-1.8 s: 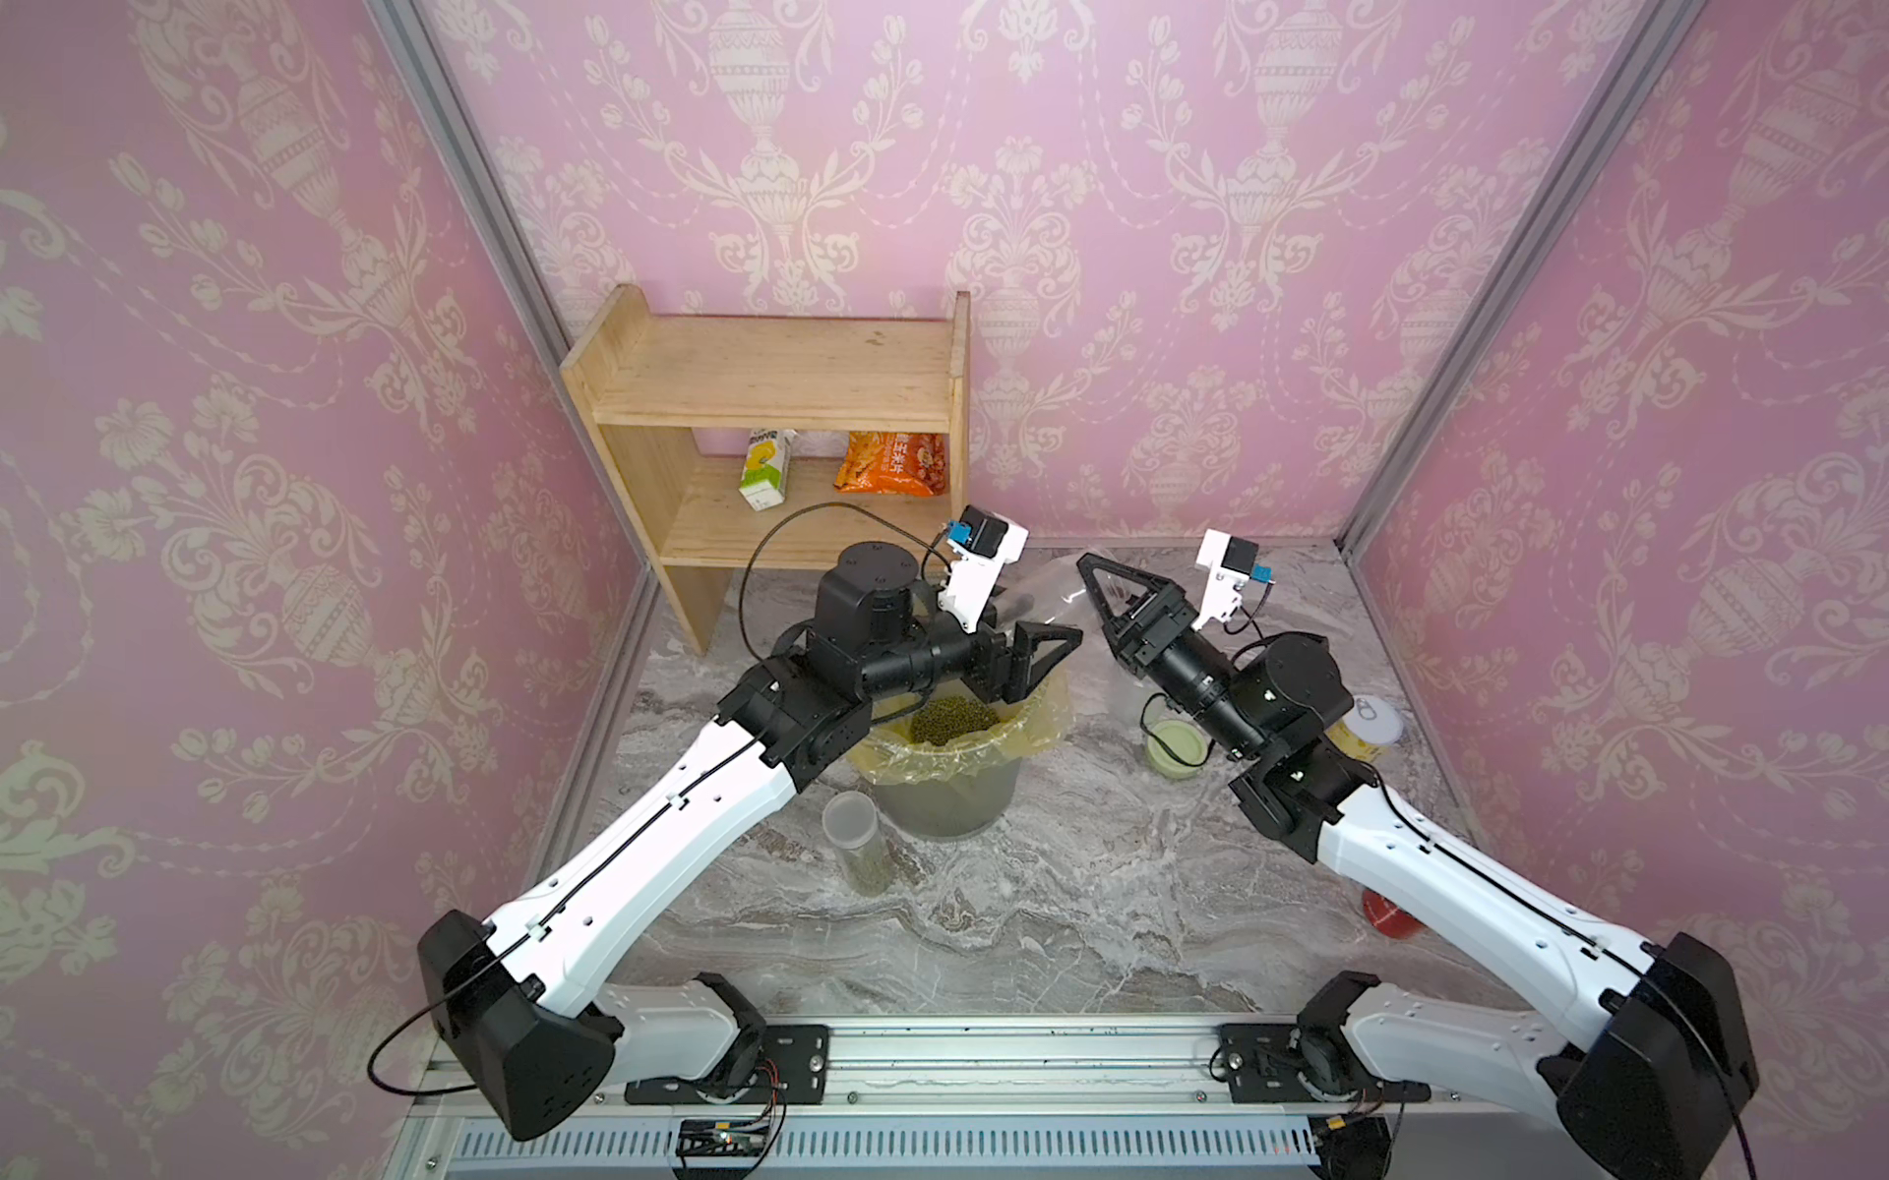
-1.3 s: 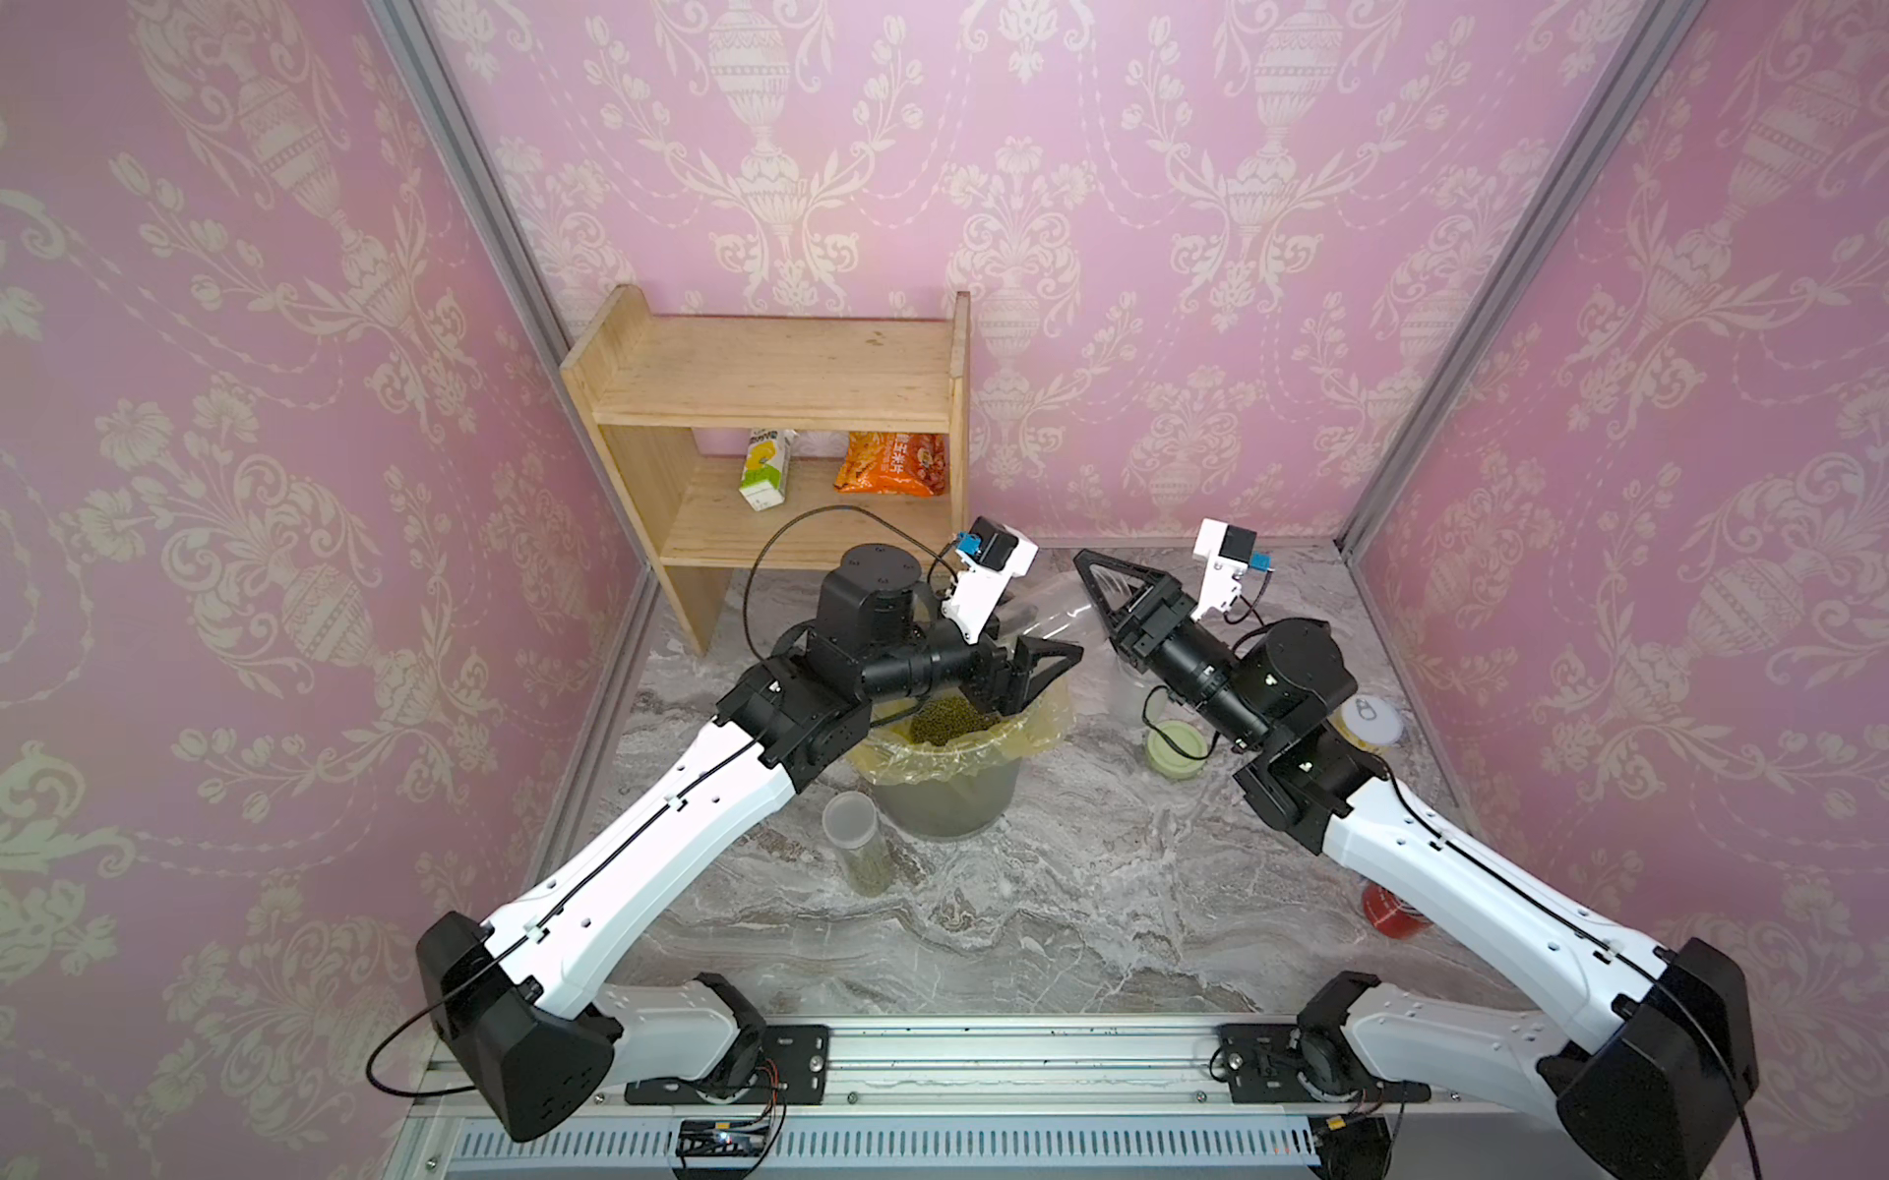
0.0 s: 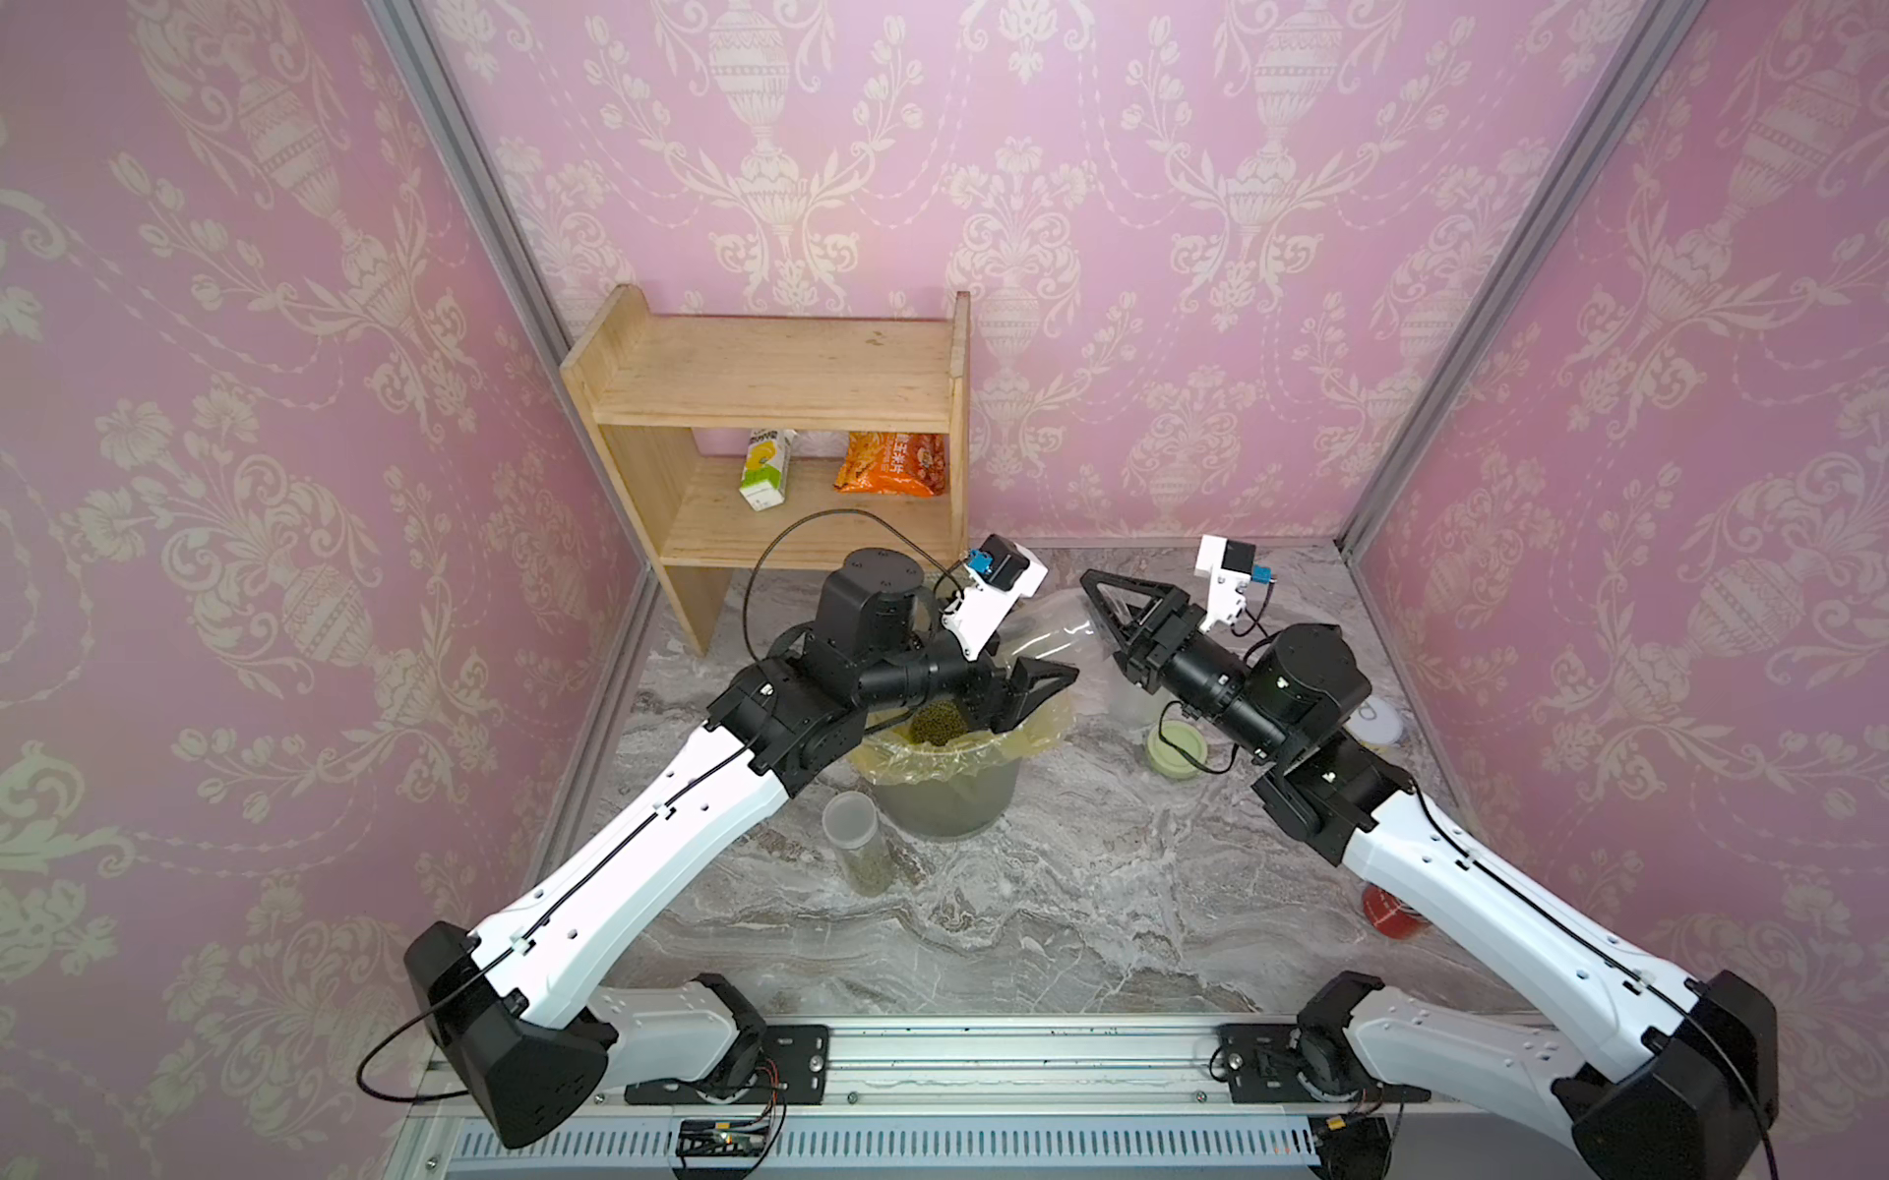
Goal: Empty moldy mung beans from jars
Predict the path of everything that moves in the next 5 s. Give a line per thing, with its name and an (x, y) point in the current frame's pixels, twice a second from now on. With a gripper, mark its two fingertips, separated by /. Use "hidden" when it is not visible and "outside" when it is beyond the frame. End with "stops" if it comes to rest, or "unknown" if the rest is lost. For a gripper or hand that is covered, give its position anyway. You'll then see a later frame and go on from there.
empty clear plastic jar: (1057, 634) (1057, 635) (1057, 637) (1053, 637) (1049, 637) (1056, 636) (1091, 646) (1143, 665) (1134, 700) (1125, 735) (1118, 755)
robot's left gripper: (1029, 624)/(1069, 670) (1031, 624)/(1070, 673) (1030, 624)/(1071, 676) (1022, 624)/(1069, 682) (1015, 619)/(1067, 680) (990, 595)/(1052, 658) (980, 588)/(1045, 648) (978, 582)/(1044, 642) (973, 586)/(1039, 643) (925, 578)/(1001, 635) (895, 599)/(974, 654)
robot's right gripper: (1083, 578)/(1086, 600) (1084, 581)/(1087, 604) (1086, 584)/(1089, 607) (1088, 589)/(1094, 613) (1089, 590)/(1097, 613) (1100, 583)/(1107, 607) (1130, 589)/(1141, 614) (1199, 616)/(1228, 636) (1187, 664)/(1230, 675) (1134, 703)/(1179, 703) (1106, 724)/(1150, 719)

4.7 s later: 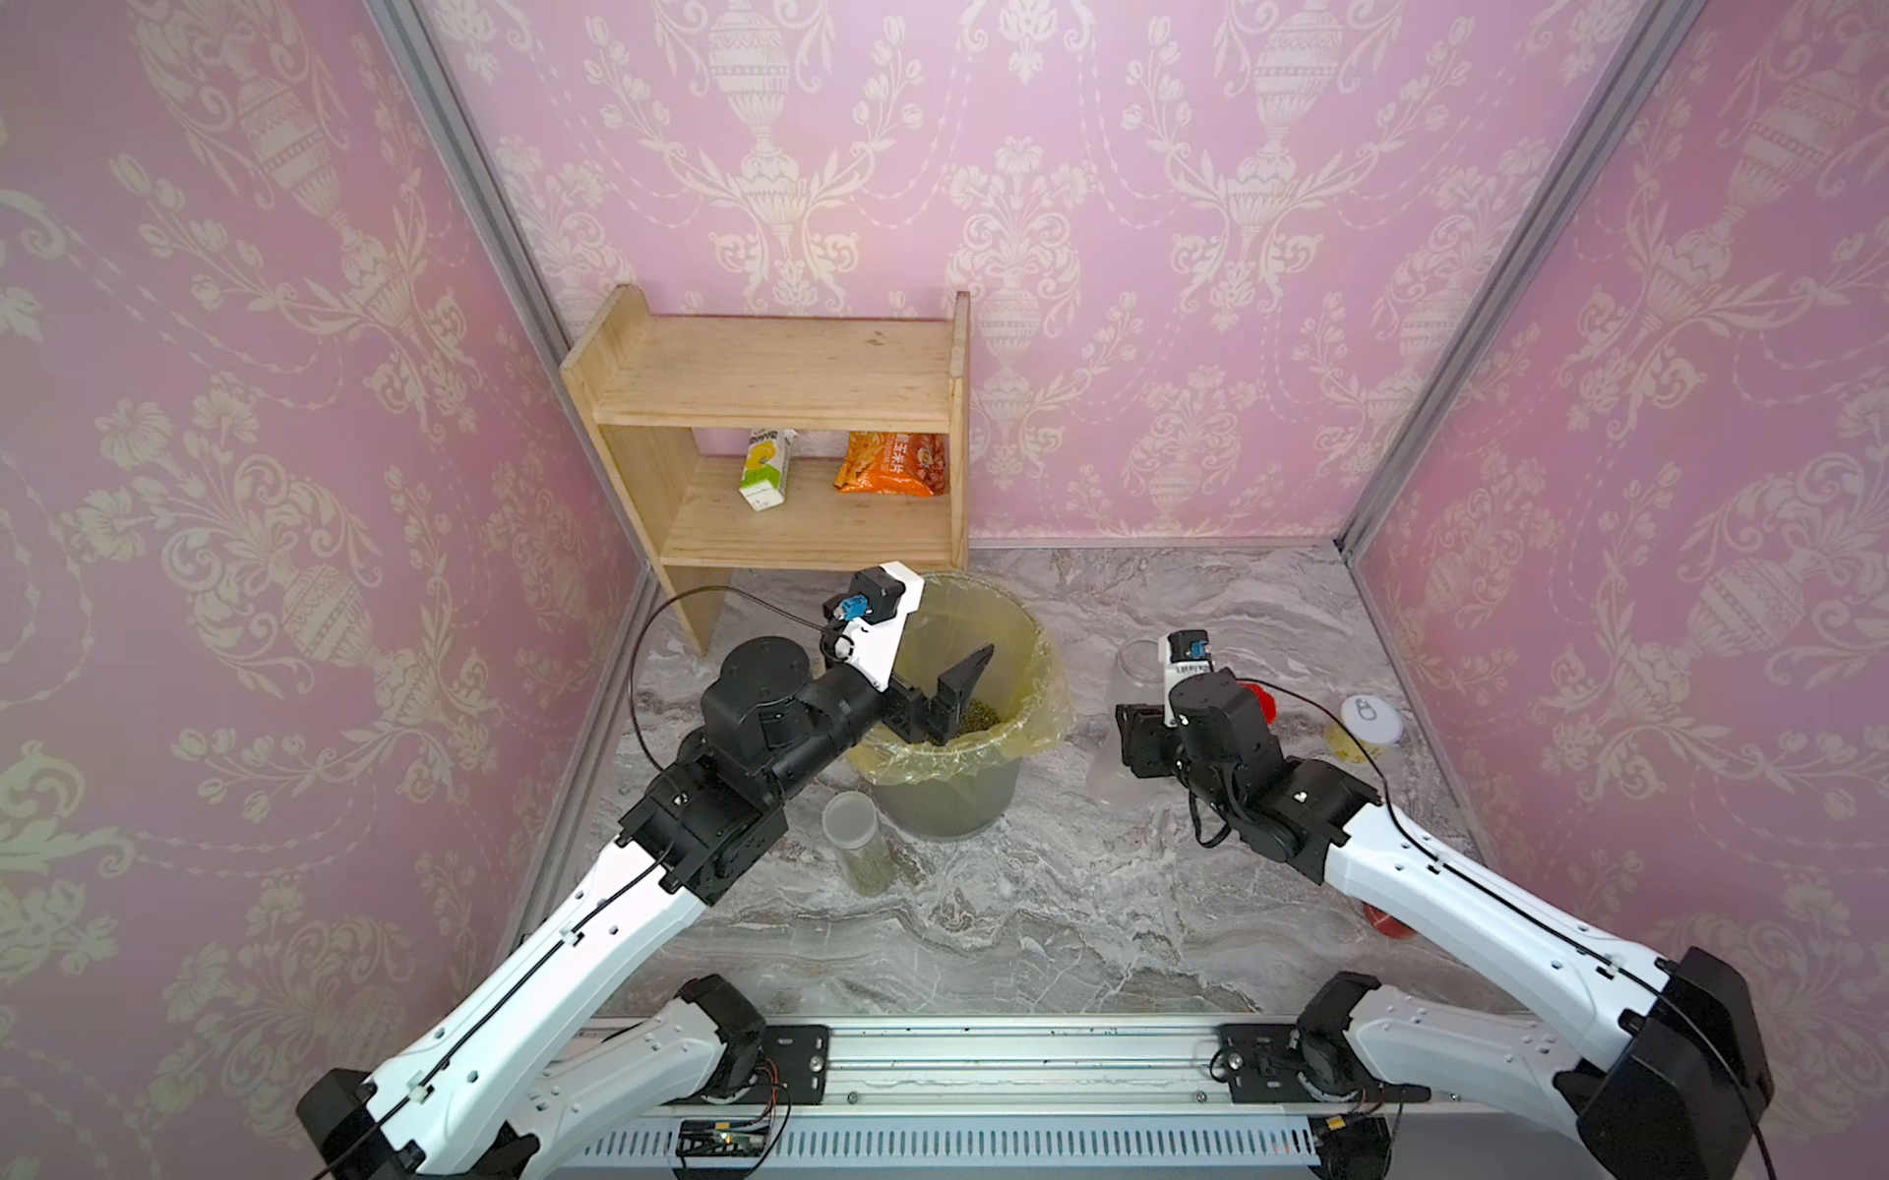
robot's left gripper: (913, 593)/(989, 648) (894, 601)/(973, 655) (893, 609)/(971, 662) (888, 612)/(968, 667) (879, 618)/(959, 672) (819, 677)/(902, 727) (808, 759)/(875, 793) (817, 792)/(878, 816) (825, 804)/(882, 821) stops
robot's right gripper: (1118, 708)/(1163, 706) (1099, 724)/(1143, 718) (1098, 721)/(1143, 716) (1090, 724)/(1144, 720) (1082, 723)/(1149, 719) (1088, 689)/(1161, 684) (1101, 684)/(1176, 677) (1107, 682)/(1183, 676) stops

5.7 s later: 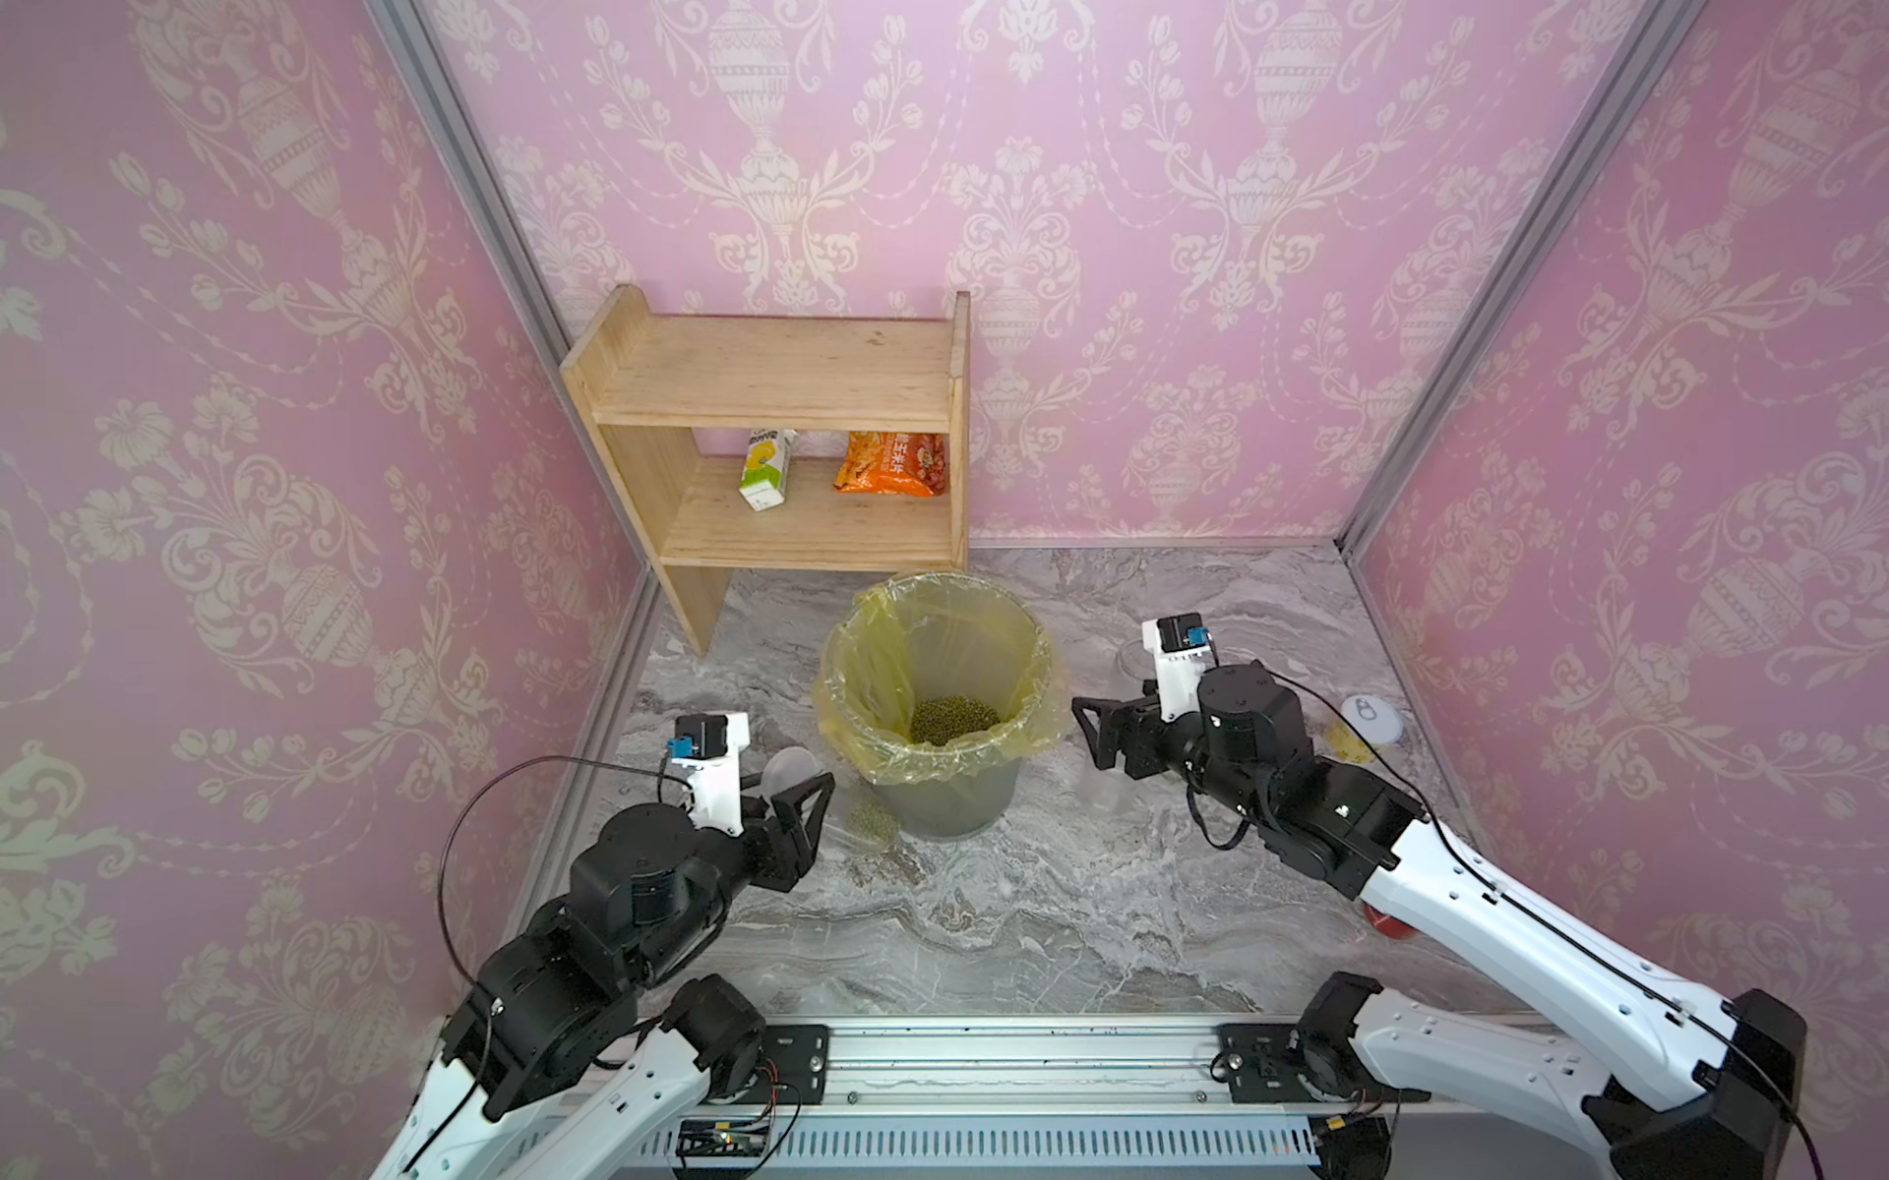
clear plastic mung bean jar: (829, 799) (833, 772) (870, 716) (957, 618) (1012, 559) (1029, 533) (1033, 553) stops
robot's left gripper: (787, 775)/(834, 781) (784, 746)/(830, 760) (799, 675)/(846, 692) (902, 575)/(948, 588) (941, 506)/(974, 505) (956, 495)/(984, 490) (954, 512)/(979, 508) stops
robot's right gripper: (1074, 702)/(1140, 686) (1047, 699)/(1106, 673) (1037, 701)/(1093, 668) (1048, 703)/(1087, 640) (1060, 663)/(1103, 596) (1047, 636)/(1096, 577) (1047, 614)/(1099, 558) (1038, 624)/(1079, 561) (1023, 616)/(1057, 563) (1020, 632)/(1040, 589) (1020, 631)/(1038, 591)

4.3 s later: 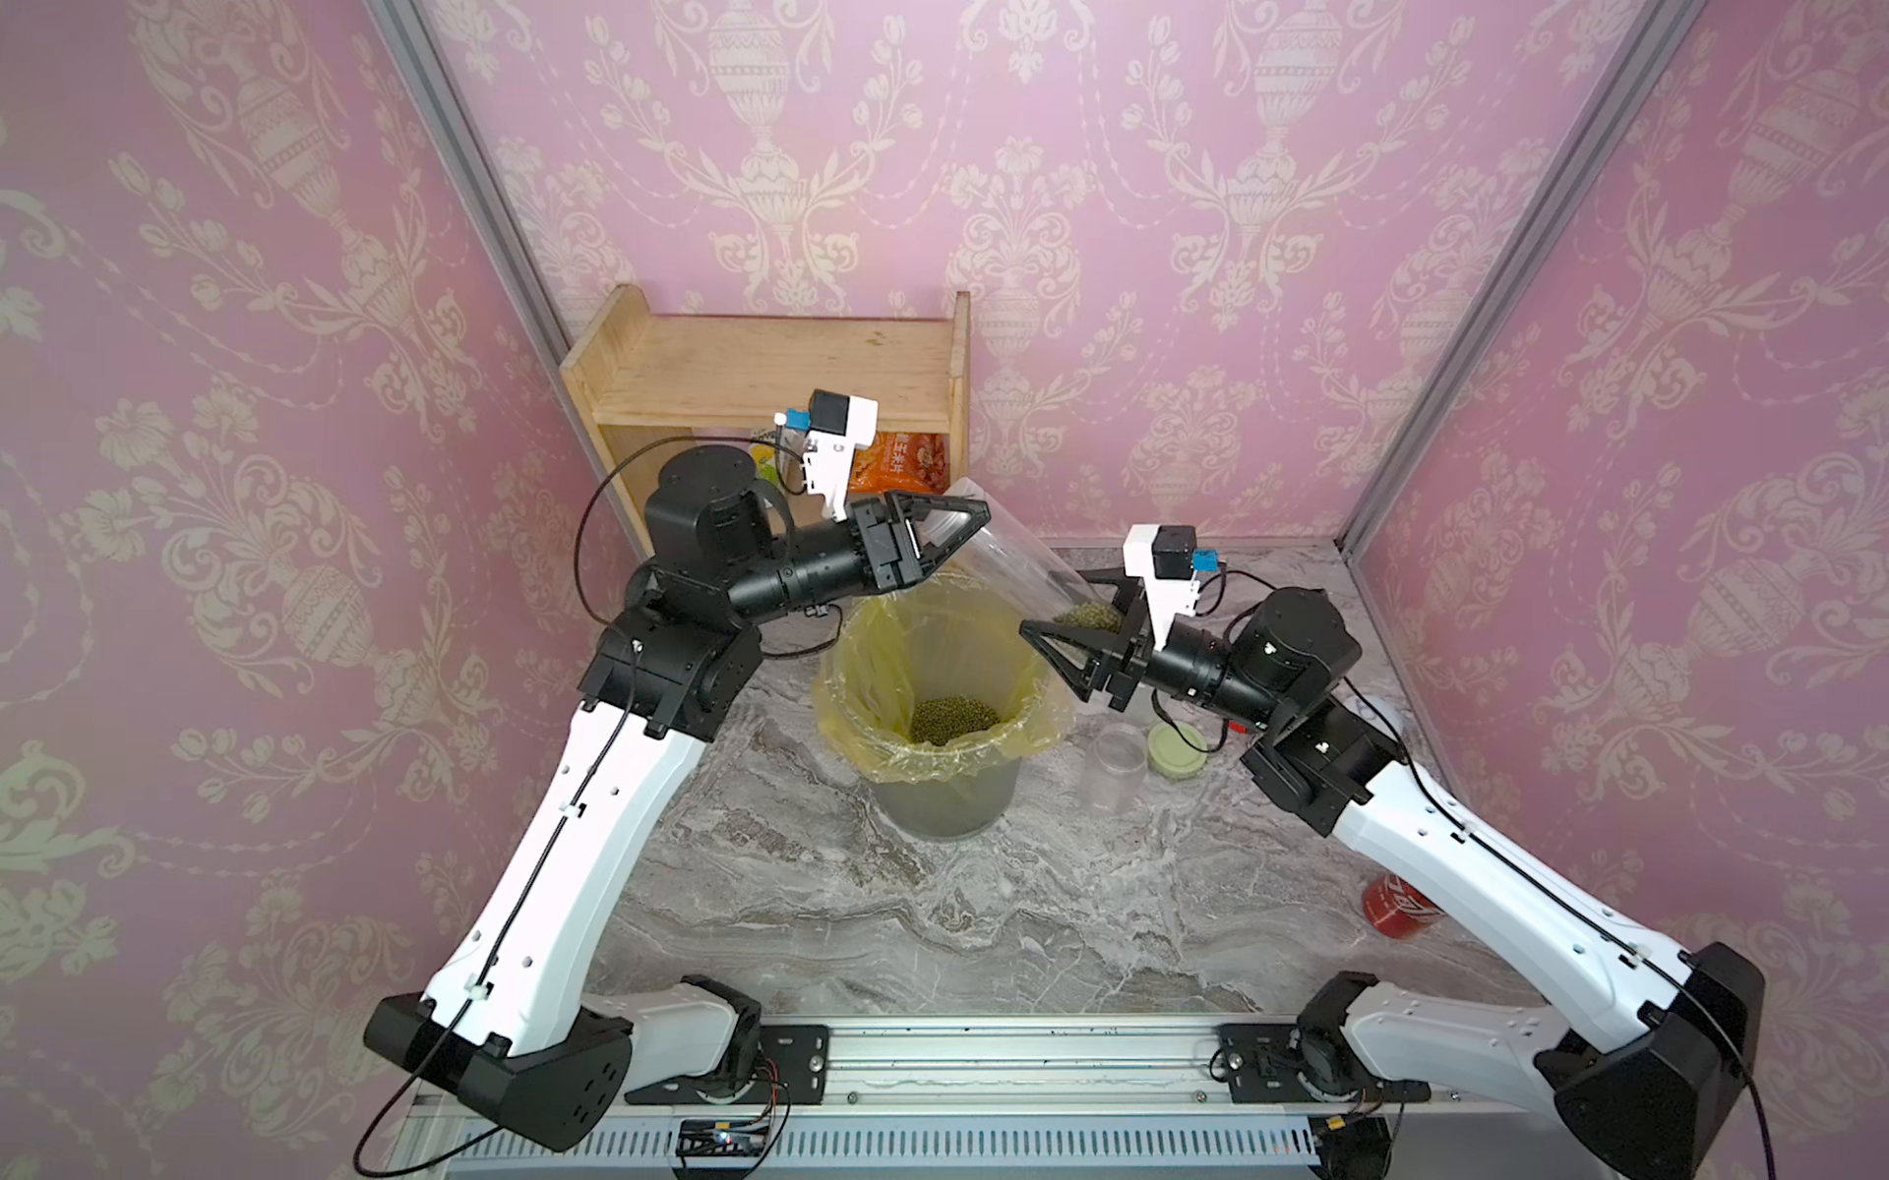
clear plastic mung bean jar: (1033, 566) (1031, 565) (1026, 566) (1015, 571) (1005, 576) (995, 578) stops
robot's left gripper: (961, 521)/(985, 513) (961, 519)/(985, 511) (949, 517)/(982, 509) (933, 503)/(969, 496) (938, 497)/(969, 489) (927, 506)/(959, 495) (920, 502)/(953, 490) stops
robot's right gripper: (1022, 624)/(1047, 578) (1020, 632)/(1038, 591) (1022, 622)/(1041, 587) (1019, 626)/(1037, 589) (1009, 640)/(1025, 602) (983, 637)/(1006, 600) stops

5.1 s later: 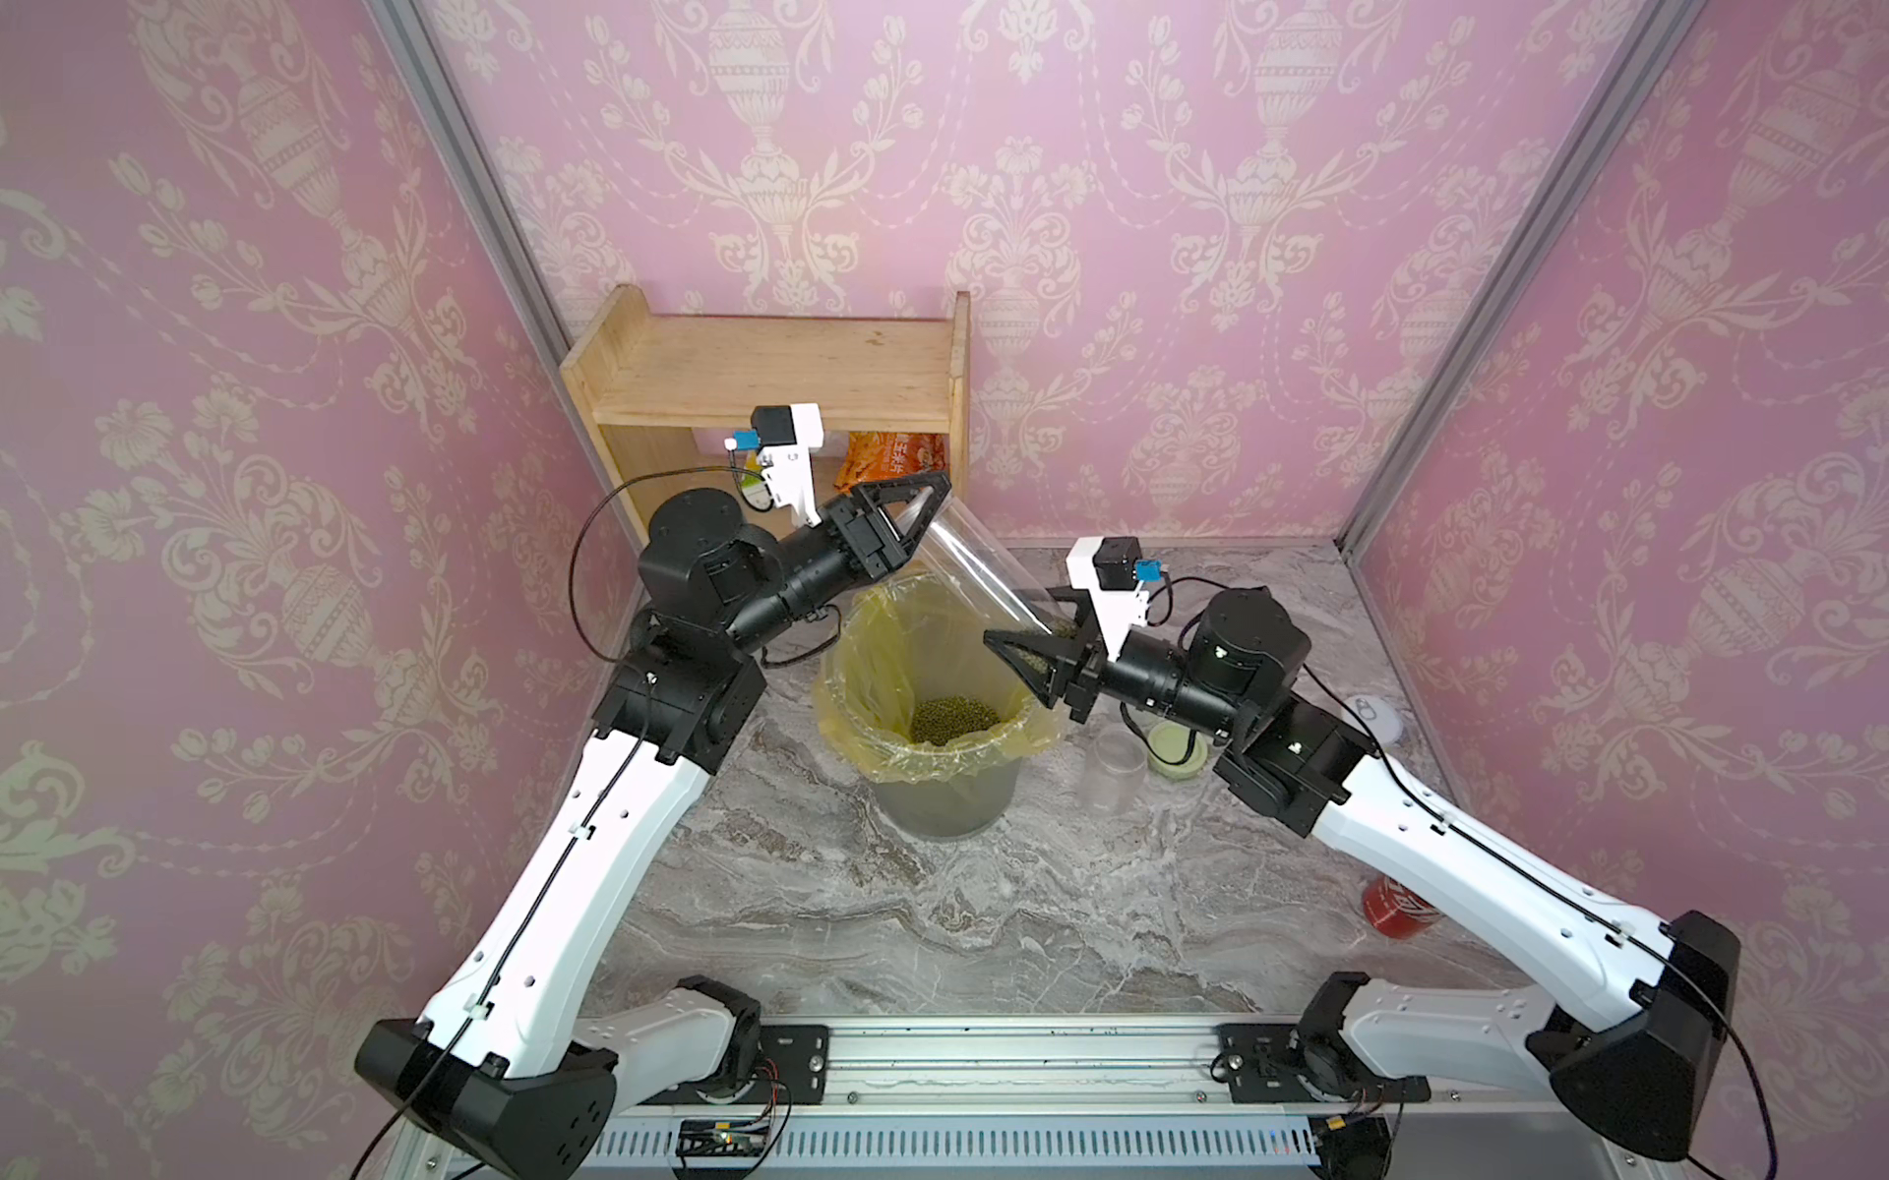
clear plastic mung bean jar: (989, 578) (981, 581) (964, 581) (947, 581) (948, 582) (960, 583) (973, 583) (989, 579) (997, 608) stops
robot's left gripper: (921, 494)/(944, 482) (910, 498)/(937, 484) (888, 501)/(919, 483) (868, 505)/(900, 484) (873, 513)/(903, 493) (856, 511)/(883, 490) (747, 606)/(785, 590) (715, 727)/(756, 709) (715, 780)/(762, 754) (705, 763)/(757, 733) (699, 752)/(754, 725)
robot's right gripper: (987, 633)/(1011, 596) (979, 635)/(1005, 597) (962, 632)/(993, 594) (946, 631)/(980, 593) (947, 639)/(980, 600) (953, 649)/(985, 608) (980, 639)/(1013, 599) (990, 638)/(1023, 600) (1004, 650)/(1036, 613) (1012, 683)/(1044, 651) (1012, 679)/(1047, 652)

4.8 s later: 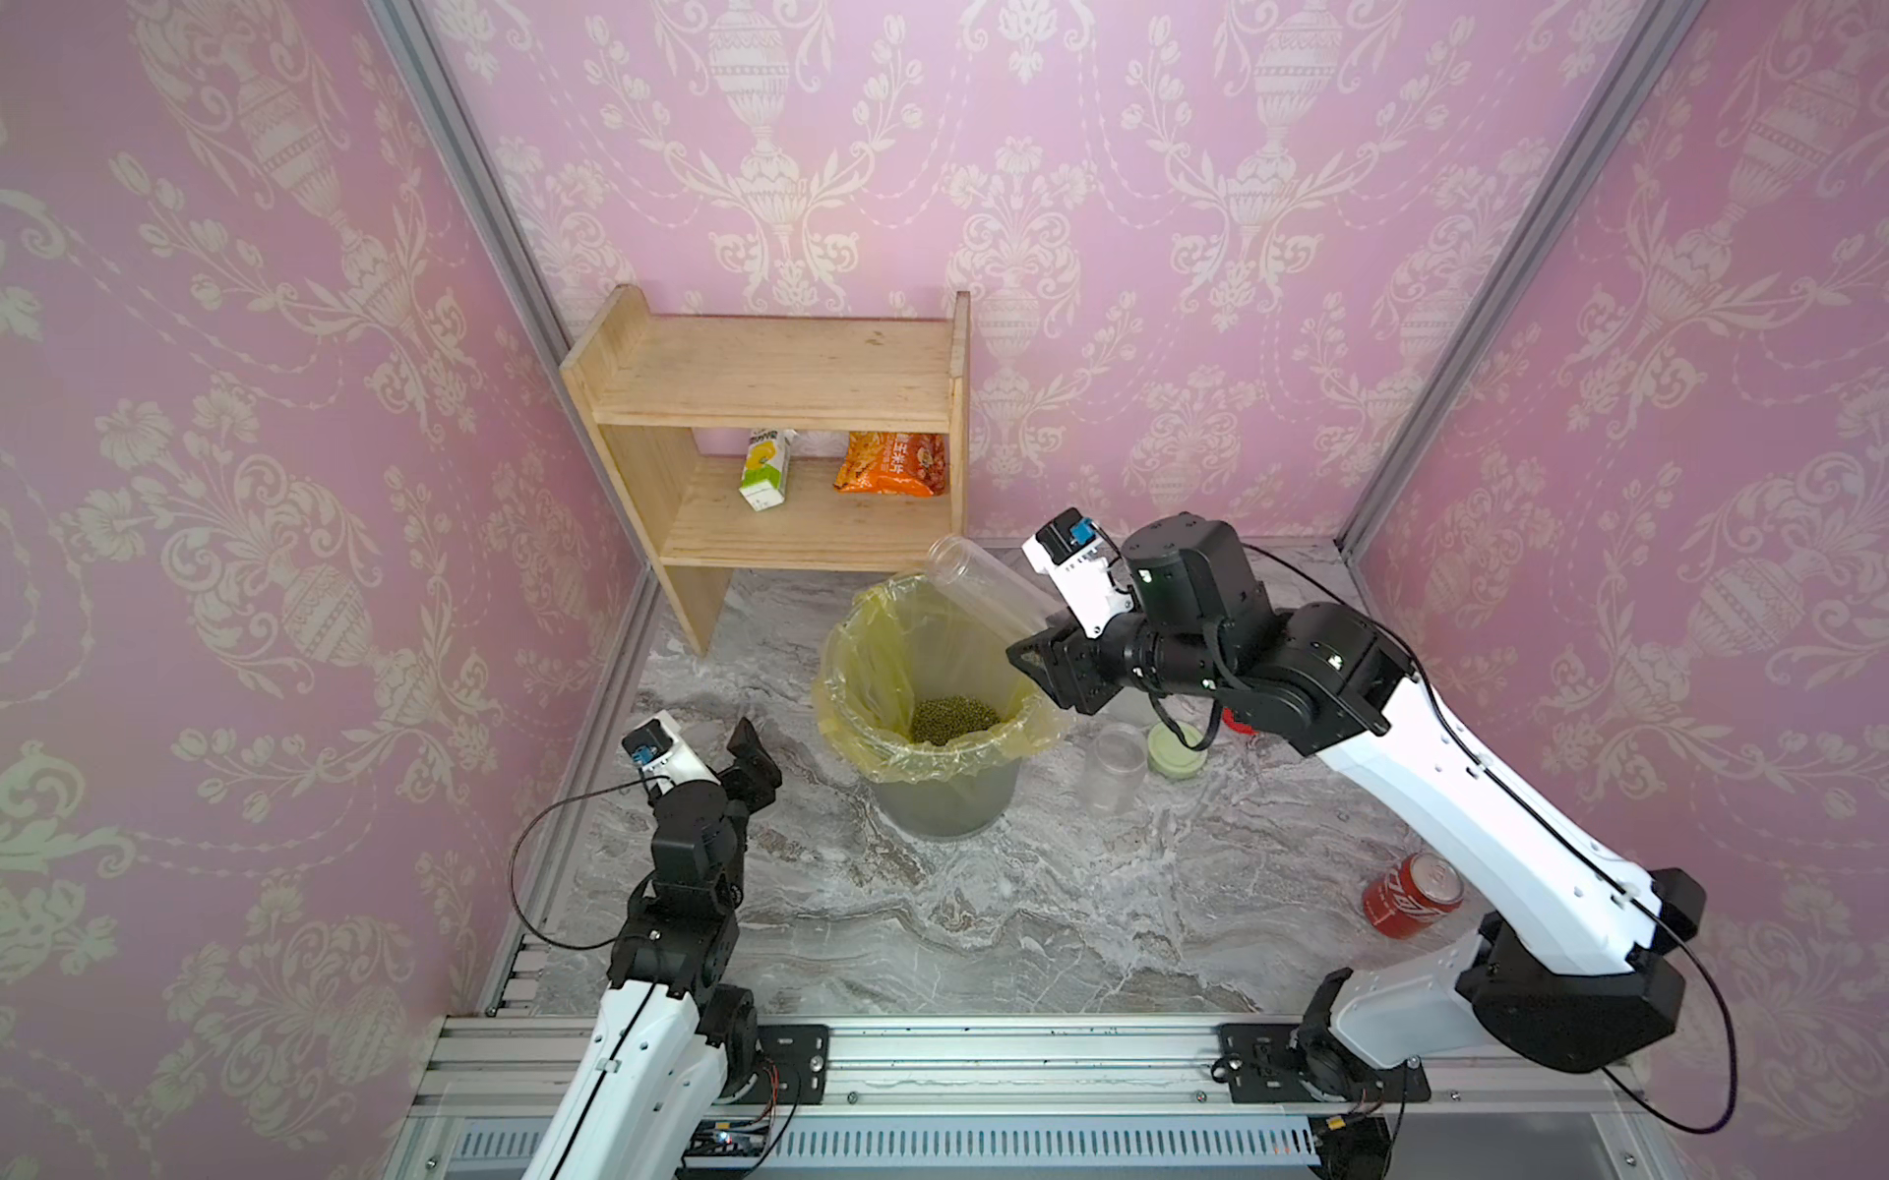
clear plastic mung bean jar: (1003, 596) (1000, 644) (1000, 674) (998, 665) (995, 642) (994, 626) (998, 643) (1006, 657) (1002, 666) (985, 613) (976, 581)
robot's left gripper: (695, 751)/(748, 722) (706, 747)/(759, 722) (713, 748)/(766, 725) (709, 733)/(765, 711) (706, 733)/(765, 711) (713, 722)/(772, 702) (718, 717)/(777, 697) (720, 715)/(779, 696) (722, 713)/(781, 695) (759, 617)/(814, 608) (809, 544)/(839, 534)
robot's right gripper: (1011, 654)/(1047, 626) (1002, 694)/(1038, 666) (1015, 701)/(1052, 674) (1038, 714)/(1076, 687) (1032, 714)/(1069, 688) (1043, 703)/(1080, 678) (1032, 703)/(1068, 679) (1009, 691)/(1045, 667) (1018, 692)/(1054, 668) (1007, 660)/(1040, 635) (993, 617)/(1028, 593)

